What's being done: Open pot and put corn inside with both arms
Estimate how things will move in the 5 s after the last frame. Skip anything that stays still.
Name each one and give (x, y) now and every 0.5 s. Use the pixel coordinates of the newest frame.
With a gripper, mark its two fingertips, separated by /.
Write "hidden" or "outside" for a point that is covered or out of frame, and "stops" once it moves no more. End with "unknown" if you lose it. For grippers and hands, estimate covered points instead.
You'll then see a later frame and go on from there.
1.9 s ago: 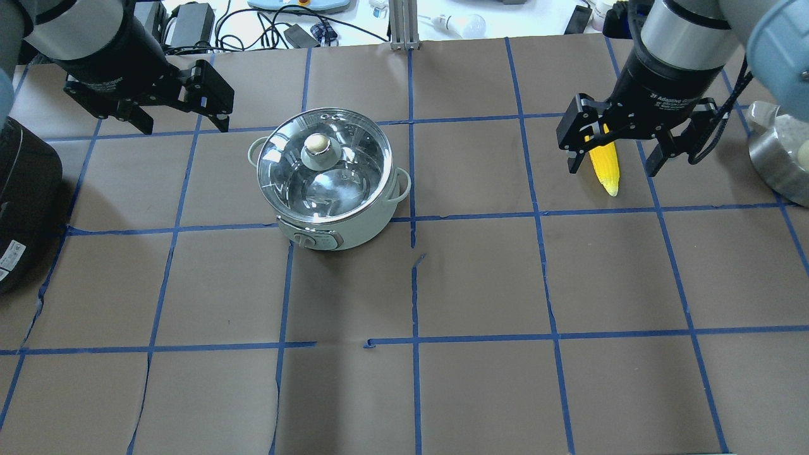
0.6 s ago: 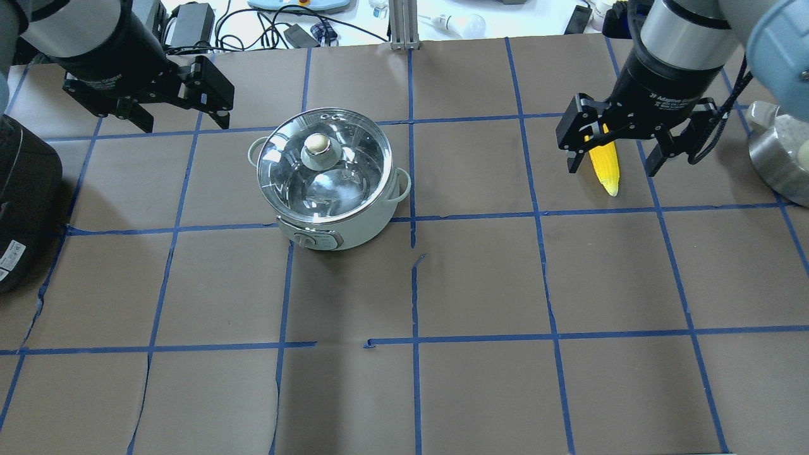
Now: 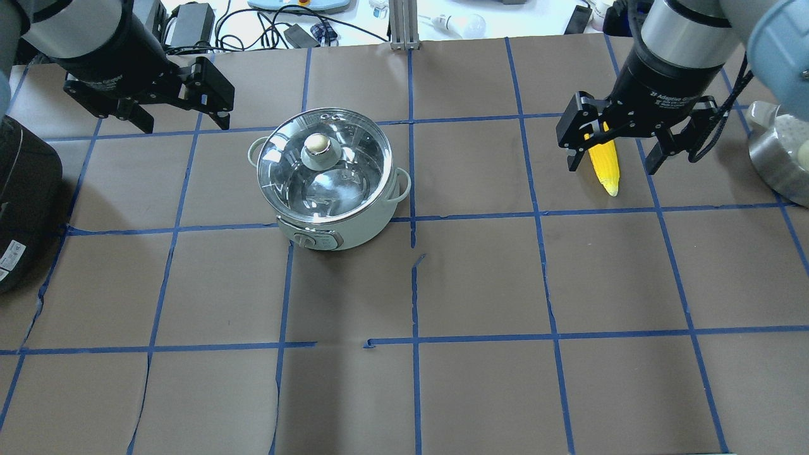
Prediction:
glass pot lid: (325, 164) (325, 164) (325, 164) (325, 164) (325, 164) (325, 164) (325, 164) (325, 164) (285, 155) (209, 143) (160, 145)
yellow corn cob: (602, 154) (602, 154) (602, 154) (602, 154) (602, 154) (602, 154) (602, 154) (602, 154) (602, 154) (603, 152) (578, 144)
robot's left gripper: (156, 128)/(225, 123) (149, 120)/(220, 116) (191, 109)/(256, 102) (257, 105)/(313, 98) (276, 119)/(329, 114) (290, 136)/(339, 131) (298, 146)/(339, 143) (302, 146)/(337, 143) (311, 128)/(337, 124) (229, 94)/(257, 89) (118, 136)/(143, 130)
robot's right gripper: (574, 165)/(645, 169) (573, 165)/(644, 168) (571, 165)/(642, 168) (573, 165)/(643, 169) (578, 160)/(647, 164) (579, 135)/(638, 141) (593, 128)/(647, 128) (596, 134)/(643, 128) (591, 150)/(634, 144) (588, 161)/(624, 156) (599, 151)/(618, 148)

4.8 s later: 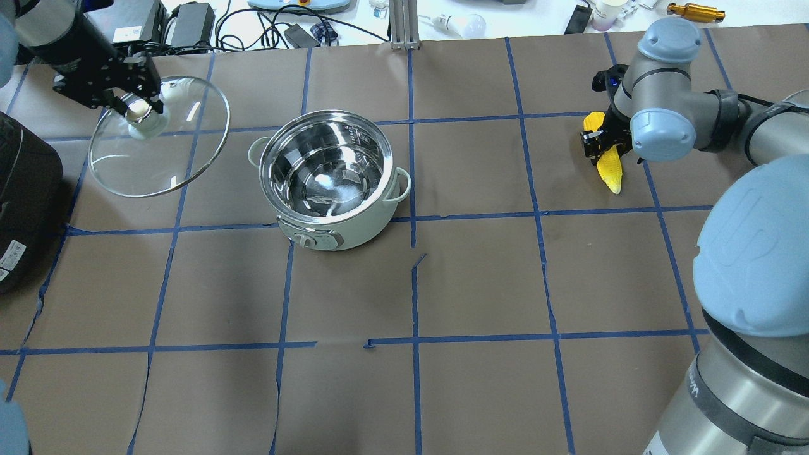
glass pot lid: (159, 135) (161, 164) (163, 193) (167, 201) (170, 203) stops
yellow corn cob: (603, 152) (530, 129) (456, 107) (369, 132) (328, 163) (323, 176) (330, 178) stops
robot's left gripper: (134, 116)/(161, 110) (125, 162)/(148, 159) (143, 181)/(165, 178) (149, 184)/(170, 182) (151, 187)/(172, 184) (149, 188)/(175, 184) (140, 173)/(182, 167) (157, 138)/(206, 133) (177, 122)/(236, 116) (186, 112)/(251, 106) (179, 105)/(246, 98)
robot's right gripper: (593, 159)/(619, 156) (585, 121)/(605, 120) (462, 96)/(484, 96) (359, 128)/(376, 128) (322, 164)/(339, 164) (304, 167)/(337, 166) (308, 146)/(359, 145) (423, 101)/(480, 107) (530, 115)/(596, 114) (603, 116)/(675, 114) (601, 139)/(673, 136)

